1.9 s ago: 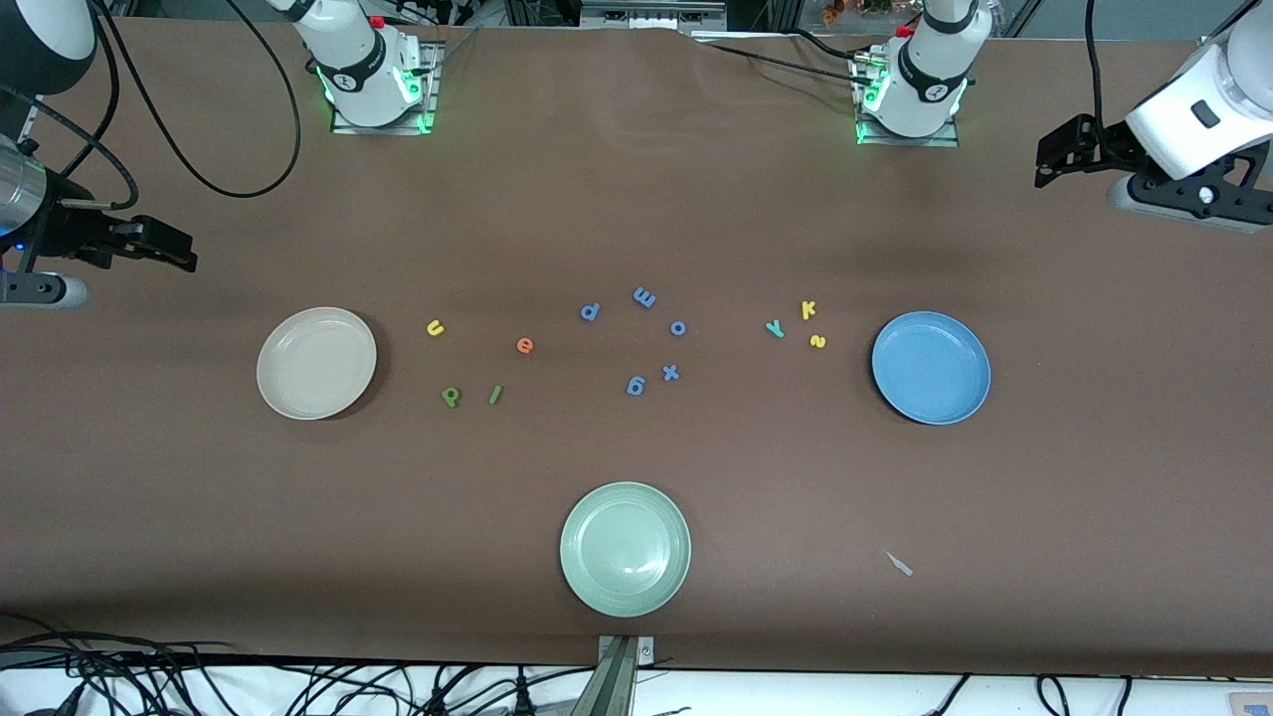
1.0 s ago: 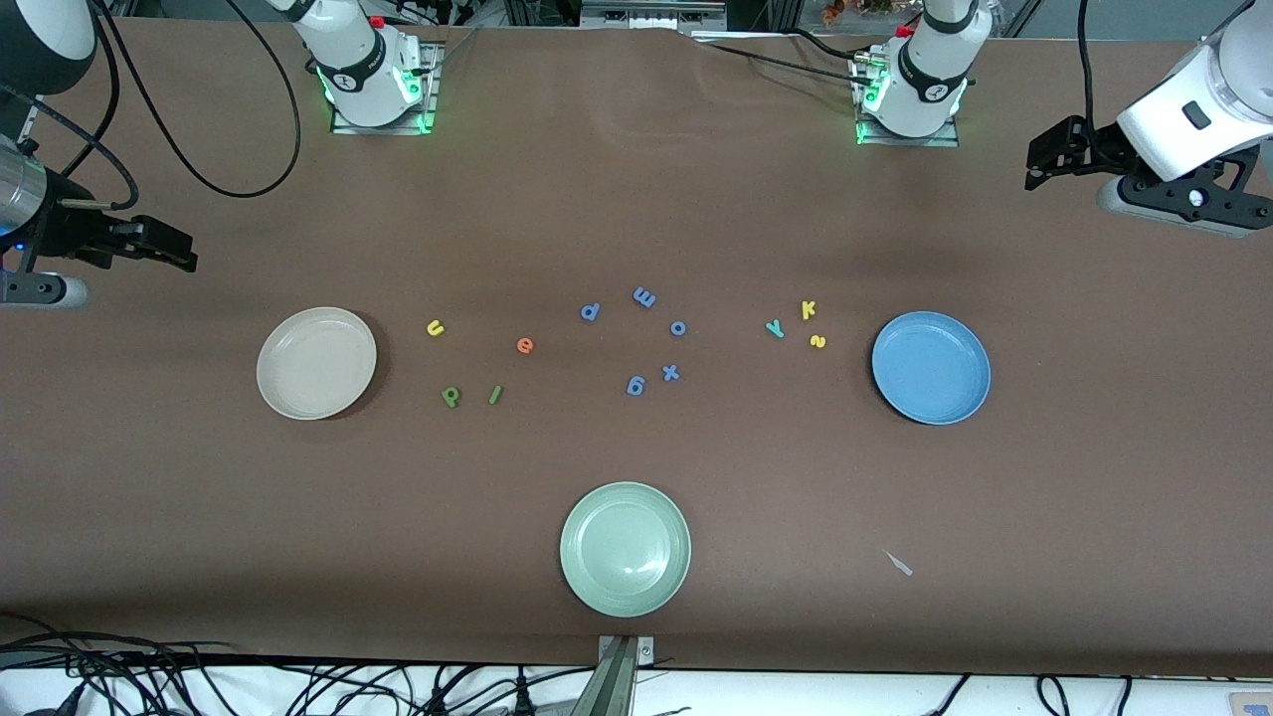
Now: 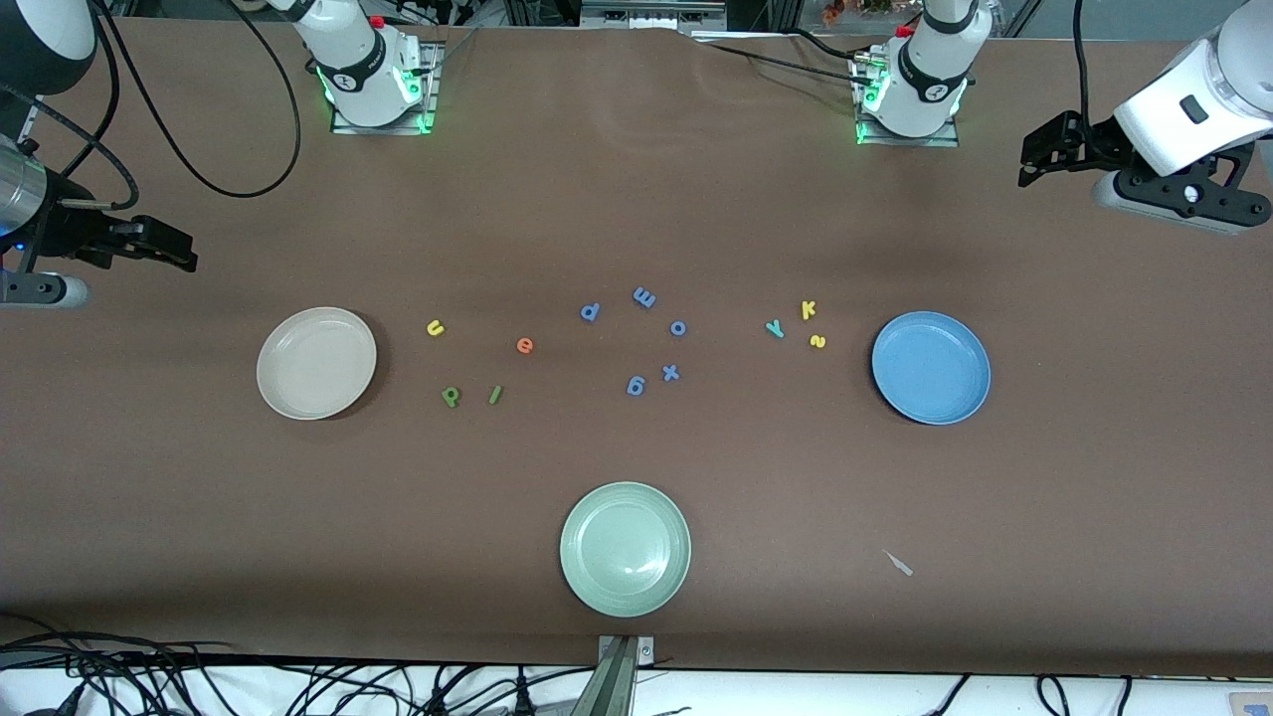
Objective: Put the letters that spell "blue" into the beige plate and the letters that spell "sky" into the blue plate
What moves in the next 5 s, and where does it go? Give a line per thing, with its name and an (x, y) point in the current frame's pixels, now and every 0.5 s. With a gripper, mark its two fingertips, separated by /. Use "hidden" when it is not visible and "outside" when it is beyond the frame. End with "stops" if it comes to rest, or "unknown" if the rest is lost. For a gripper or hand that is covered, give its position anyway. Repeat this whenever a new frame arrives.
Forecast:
robot's left gripper: (1025, 178)/(1103, 197) (1018, 170)/(1097, 191) (1012, 167)/(1090, 189) (1011, 166)/(1089, 188) (1010, 166)/(1089, 187) (1011, 166)/(1089, 187) (1012, 166)/(1091, 187) (1012, 166)/(1091, 187) (1011, 170)/(1090, 191) (991, 198)/(1066, 218) (982, 230)/(1053, 247)

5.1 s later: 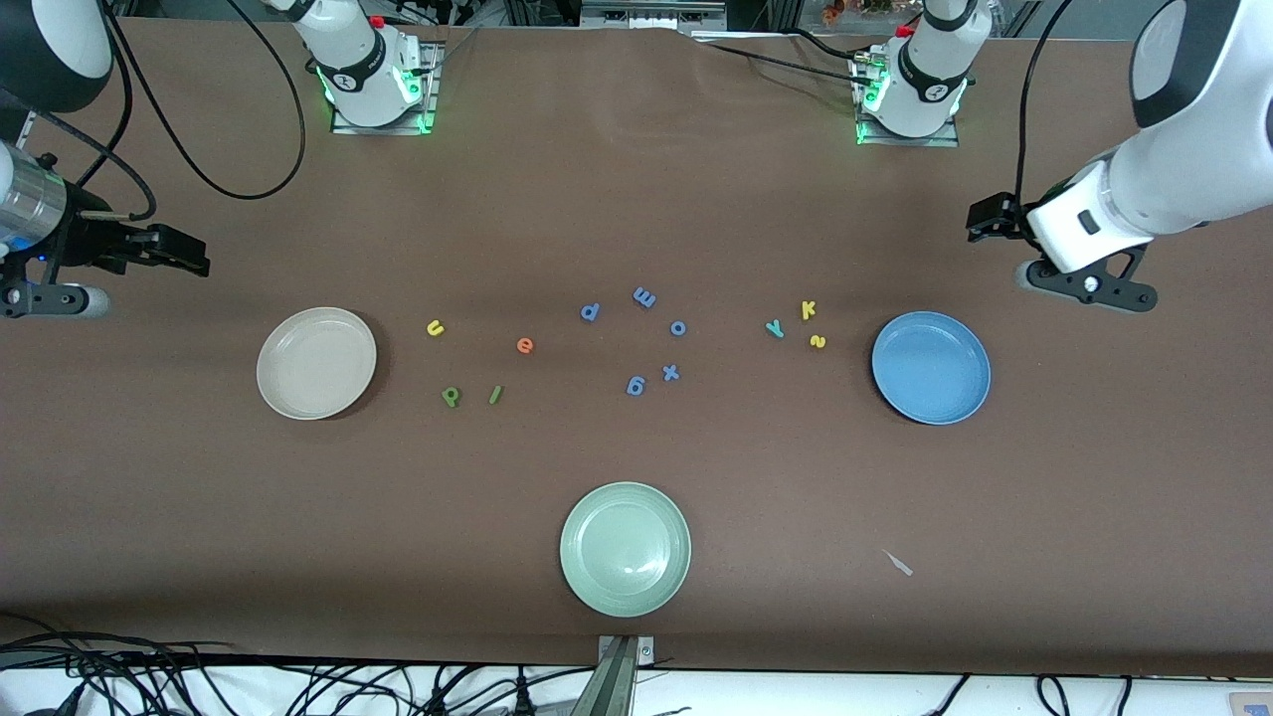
yellow letter k: (808, 308) (808, 308) (808, 308) (808, 308) (808, 308) hidden hidden hidden hidden (913, 360) hidden
robot's left gripper: (973, 233)/(1042, 251) (897, 279)/(958, 299) (833, 316)/(888, 336) (811, 308)/(861, 324) (796, 293)/(841, 309) (793, 298)/(831, 312) (799, 301)/(817, 308) (809, 312)/(821, 316) (919, 335)/(932, 339) (903, 336)/(940, 348) (817, 332)/(855, 341)
robot's right gripper: (130, 268)/(205, 270) (157, 295)/(226, 301) (251, 307)/(308, 338) (347, 331)/(390, 370) (396, 340)/(429, 378) (410, 331)/(438, 369) (415, 321)/(441, 359) (422, 313)/(448, 350) (424, 310)/(448, 346) (432, 317)/(450, 343) (439, 326)/(447, 338)

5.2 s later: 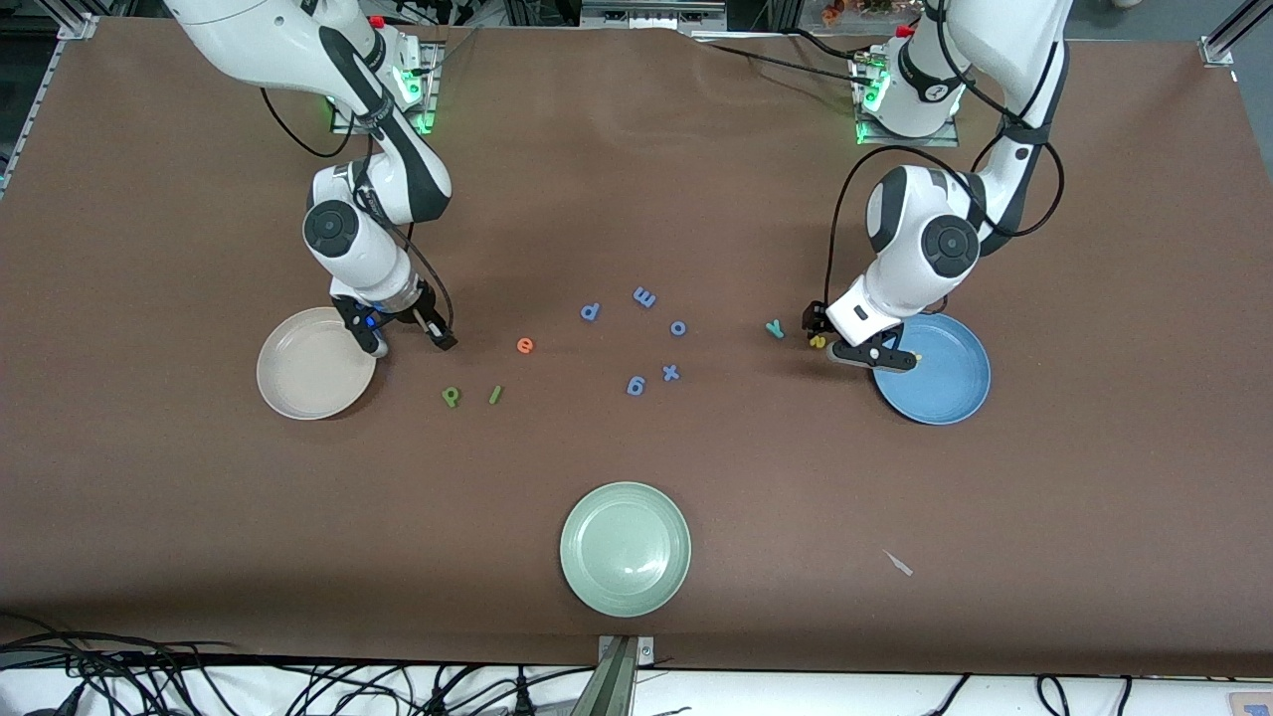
yellow letter s: (818, 340) (818, 340) (818, 340) hidden (817, 377) (815, 382) hidden hidden hidden hidden hidden
robot's left gripper: (811, 332)/(850, 339) (805, 329)/(838, 335) (806, 331)/(836, 337) (815, 335)/(828, 338) (819, 341)/(826, 343) (842, 351)/(853, 354) (807, 363)/(840, 369) (790, 370)/(823, 375) (793, 374)/(821, 378) (794, 379)/(824, 383) (801, 383)/(815, 385)
robot's right gripper: (440, 326)/(448, 338) (440, 324)/(450, 337) (368, 332)/(381, 342) (316, 343)/(331, 350) (296, 348)/(340, 366) (347, 348)/(398, 367) (402, 356)/(454, 365) (409, 380)/(461, 377) (431, 386)/(481, 378) (434, 391)/(477, 380) (443, 392)/(466, 386)

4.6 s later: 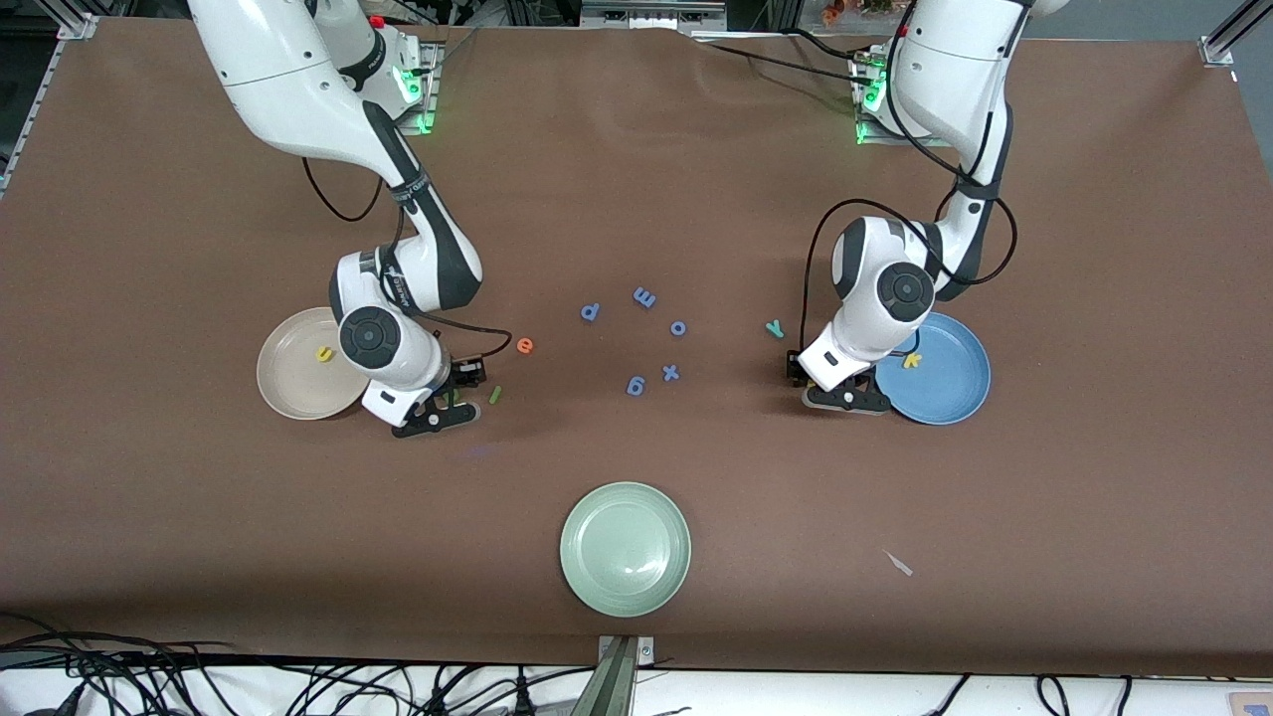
green letter b: (452, 396) (454, 398) (453, 402) (386, 398) (349, 380) (328, 370) hidden (328, 370) stops
robot's left gripper: (796, 380)/(824, 383) (801, 384)/(816, 386) (852, 373)/(866, 377) (914, 355)/(940, 365) (860, 344)/(897, 355) (770, 317)/(808, 321) (759, 329)/(795, 329) (764, 329)/(788, 330) (770, 329)/(775, 329) (808, 340)/(814, 341) (936, 347)/(942, 349)
robot's right gripper: (438, 391)/(473, 383) (444, 392)/(464, 387) (444, 395)/(459, 391) (380, 389)/(395, 386) (308, 359)/(323, 355) (297, 361)/(341, 354) (385, 360)/(439, 365) (445, 374)/(494, 389) (469, 383)/(516, 398) (479, 382)/(515, 394) (495, 388)/(500, 389)

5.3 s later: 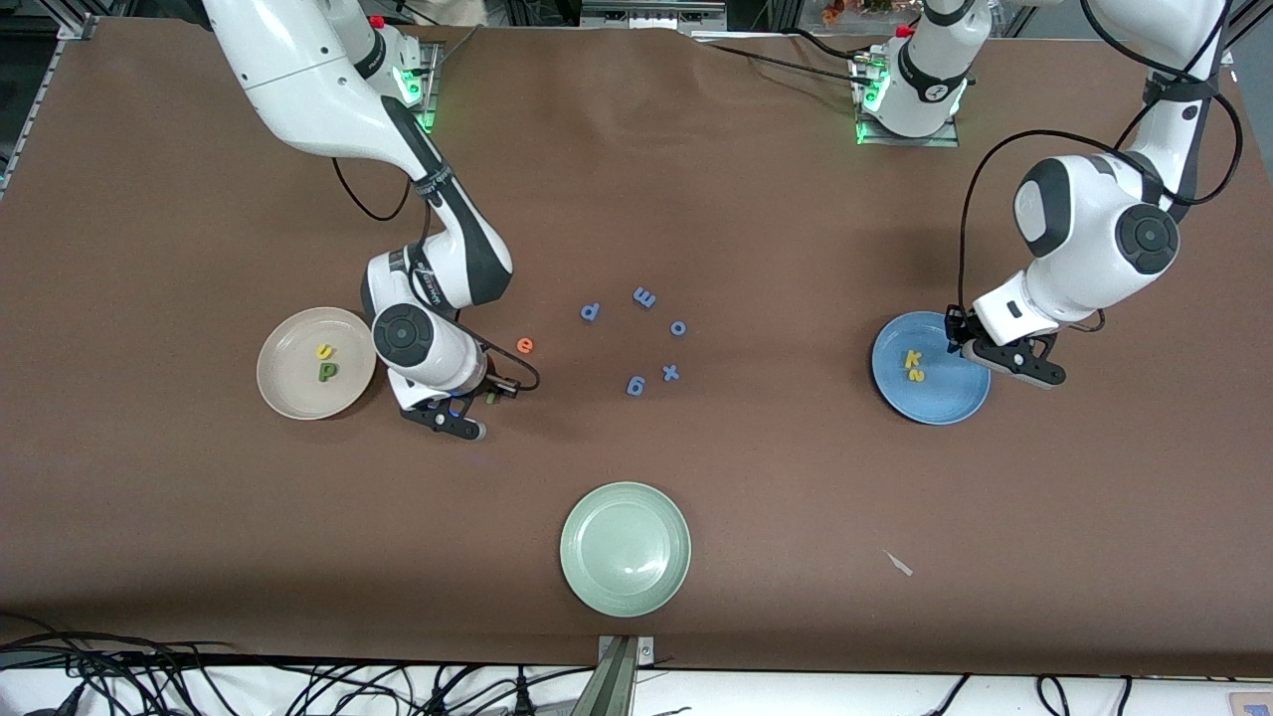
green letter l: (493, 394) (412, 380) hidden hidden hidden hidden hidden (346, 362) stops
robot's left gripper: (951, 346)/(961, 350) (935, 337)/(980, 355) (942, 319)/(995, 341) (981, 260)/(1040, 288) (1024, 171)/(1103, 192) (1020, 203)/(1102, 210) (1025, 207)/(1108, 212) (1015, 205)/(1098, 212) (1015, 205)/(1098, 211) (1006, 202)/(1089, 208) (994, 199)/(1077, 206)
robot's right gripper: (492, 387)/(497, 389) (412, 371)/(417, 372) (331, 356)/(336, 355) (315, 354)/(328, 352) (361, 353)/(412, 348) (452, 338)/(505, 337) (488, 349)/(539, 344) (499, 350)/(547, 345) (510, 349)/(538, 346) stops

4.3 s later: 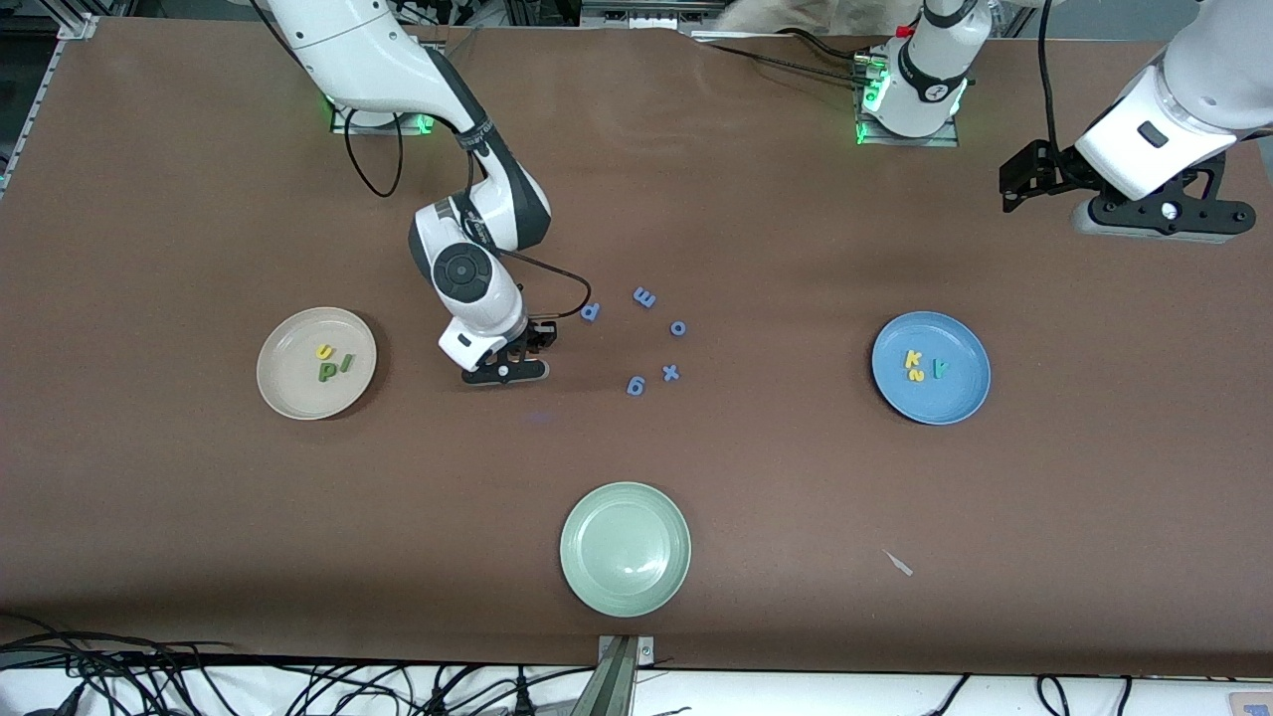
orange letter e: (525, 344) hidden hidden hidden (336, 368) stops
robot's left gripper: (1009, 203)/(1092, 209) (998, 200)/(1081, 206) (997, 200)/(1080, 206) (996, 200)/(1078, 206) (1004, 209)/(1083, 207) (1000, 208)/(1079, 207) (1000, 207)/(1079, 206) (1002, 207)/(1082, 206) (1012, 212)/(1092, 209) (1009, 224)/(1087, 221) (1005, 229)/(1083, 227)
robot's right gripper: (515, 351)/(535, 349) (517, 351)/(533, 350) (512, 352)/(528, 351) (428, 360)/(445, 357) (335, 360)/(352, 356) (305, 363)/(355, 354) (304, 334)/(365, 326) (269, 316)/(334, 309) (181, 277)/(254, 270) (129, 253)/(205, 251) (130, 257)/(204, 257)

